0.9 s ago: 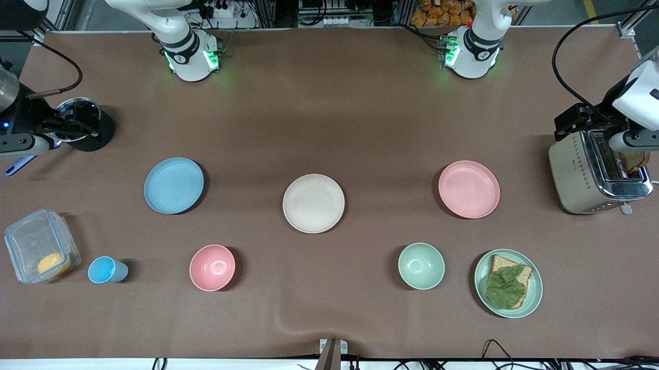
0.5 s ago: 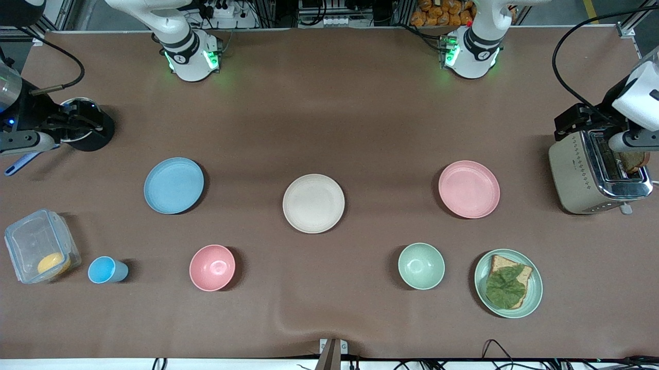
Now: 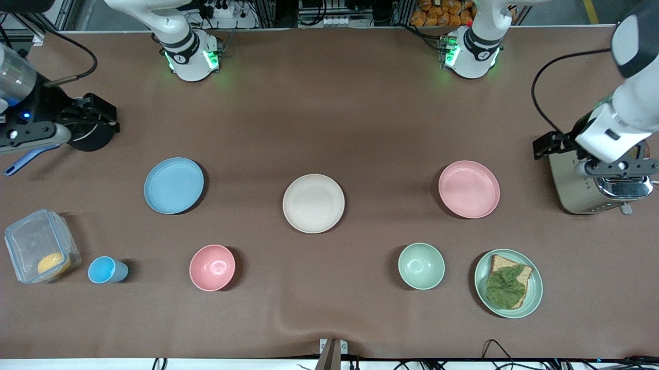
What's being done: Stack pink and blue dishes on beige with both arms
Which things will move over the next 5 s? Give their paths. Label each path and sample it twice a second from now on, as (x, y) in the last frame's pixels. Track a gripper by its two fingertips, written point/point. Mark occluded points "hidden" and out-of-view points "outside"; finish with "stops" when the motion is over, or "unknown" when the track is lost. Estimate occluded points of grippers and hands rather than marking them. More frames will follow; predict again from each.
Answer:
pink plate: (470, 189) (470, 189) (470, 189) (470, 189) (456, 192) (423, 197) (390, 203) (333, 192) (313, 191) (313, 195) (312, 199)
blue plate: (174, 185) (174, 185) (174, 185) (174, 185) (174, 185) (174, 185) (174, 185) (173, 185) (171, 186) (178, 188) (187, 189)
robot's left gripper: (536, 158)/(575, 157) (511, 180)/(543, 179) (493, 192)/(520, 191) (490, 194)/(513, 193) (496, 194)/(500, 194) (488, 203)/(490, 203) (437, 207)/(439, 208) (354, 187)/(355, 187) (339, 184)/(340, 184) (340, 190)/(341, 190) (339, 193)/(340, 193)
robot's right gripper: (75, 137)/(117, 129) (106, 129)/(148, 116) (104, 145)/(143, 134) (69, 158)/(109, 152) (33, 157)/(72, 157) (75, 173)/(106, 174) (121, 174)/(146, 177) (136, 180)/(155, 182) (144, 184)/(147, 184) (145, 184)/(146, 184) (154, 183)/(155, 183)

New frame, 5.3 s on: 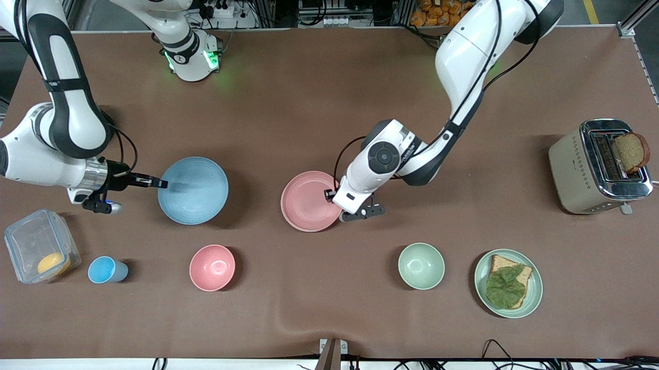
blue plate: (193, 190) (232, 189) (287, 194) (316, 196) (313, 199) stops
robot's left gripper: (332, 199)/(344, 197) (393, 214)/(426, 209) (484, 183)/(524, 183) (498, 169)/(540, 169) (497, 168)/(539, 167) (497, 156)/(540, 155) (501, 147)/(545, 147) (509, 149)/(554, 147) (515, 146)/(559, 143) (531, 138)/(575, 134) (534, 135)/(578, 131)
robot's right gripper: (164, 184)/(165, 184) (208, 183)/(209, 183) (259, 192)/(260, 192) (290, 192)/(291, 192) (283, 197)/(285, 197) (272, 199)/(288, 199) (208, 200)/(234, 194) (93, 180)/(129, 176) (33, 166)/(75, 167) (29, 155)/(71, 156) (28, 158)/(70, 159)

